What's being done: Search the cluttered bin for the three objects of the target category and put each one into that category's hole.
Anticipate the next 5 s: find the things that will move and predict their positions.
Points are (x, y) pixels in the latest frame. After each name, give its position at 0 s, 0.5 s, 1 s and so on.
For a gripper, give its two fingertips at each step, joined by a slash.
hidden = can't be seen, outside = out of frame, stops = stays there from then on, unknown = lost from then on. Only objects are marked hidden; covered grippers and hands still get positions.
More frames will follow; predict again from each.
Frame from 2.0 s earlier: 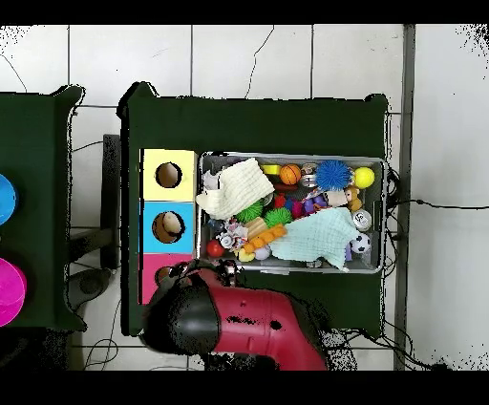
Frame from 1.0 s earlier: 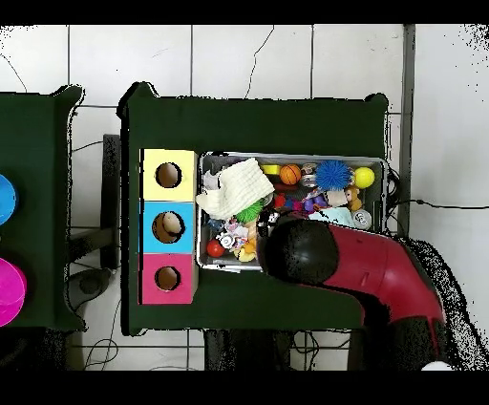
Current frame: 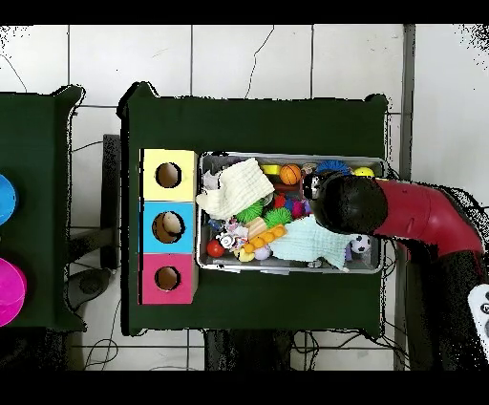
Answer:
robot gripper: (314, 189)/(340, 191) (337, 178)/(362, 181) (349, 178)/(373, 181) (350, 180)/(373, 183) (345, 179)/(368, 182) (345, 183)/(368, 186) (345, 189)/(368, 193) (340, 193)/(363, 197) stops

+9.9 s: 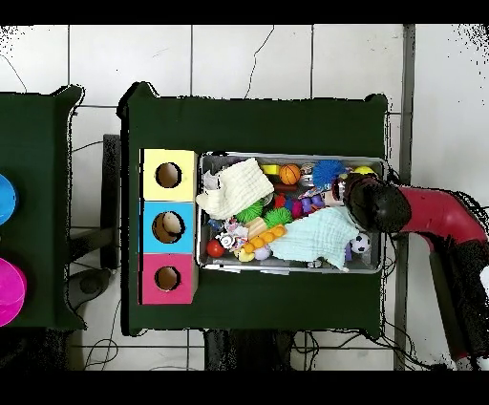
tan plush animal toy: hidden hidden hidden hidden hidden hidden hidden (191, 240) (179, 247) (171, 261) (165, 257)
robot gripper: (344, 188)/(355, 190) (335, 177)/(346, 180) (315, 166)/(326, 168) (296, 174)/(307, 176) (276, 196)/(288, 198) (252, 216)/(264, 218) (220, 232)/(232, 233) (191, 240)/(203, 240) (173, 248)/(186, 248) (165, 261)/(177, 262) (158, 258)/(170, 259)

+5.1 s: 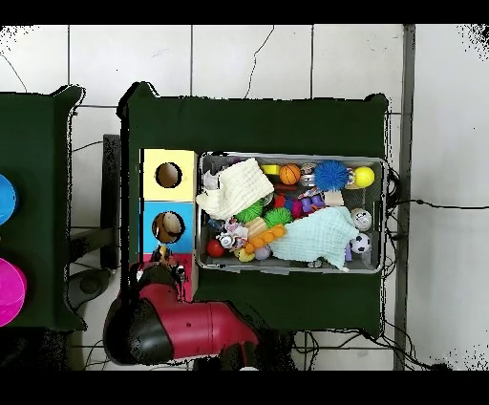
tan plush animal toy: (164, 255) (166, 243) (165, 252) (164, 265) (163, 270) (163, 270) (162, 273) (164, 275) hidden hidden hidden
robot gripper: (157, 256)/(169, 257) (160, 244)/(172, 245) (159, 253)/(171, 254) (158, 266)/(170, 266) (157, 270)/(169, 270) (157, 270)/(169, 270) (151, 270)/(173, 270) (150, 273)/(176, 274) (152, 281)/(178, 282) (152, 281)/(178, 282) (158, 259)/(183, 261)

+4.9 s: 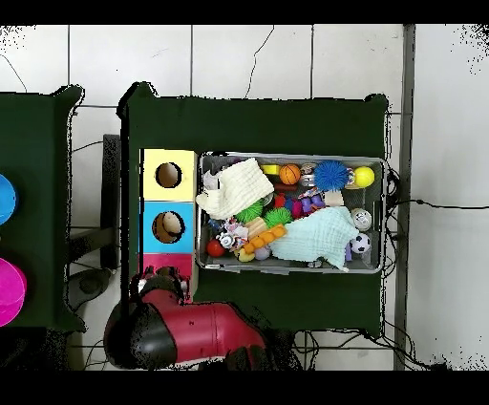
robot gripper: (151, 268)/(177, 270) (173, 236)/(198, 240) (200, 212)/(224, 217) (230, 199)/(254, 206) (254, 194)/(277, 200) (268, 193)/(291, 199) (276, 194)/(299, 200) (286, 196)/(309, 202) (294, 201)/(317, 207) (301, 215)/(323, 220) (305, 225)/(328, 229)

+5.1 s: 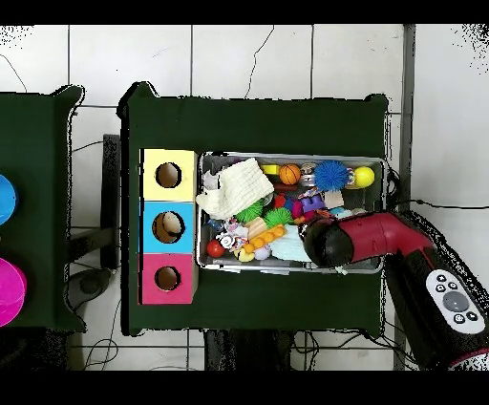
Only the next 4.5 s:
robot gripper: (306, 227)/(329, 231) (311, 228)/(334, 231) (317, 225)/(340, 230) (324, 221)/(346, 227) (322, 215)/(344, 221) (318, 214)/(340, 219) (313, 218)/(335, 223) (308, 218)/(330, 223) stops

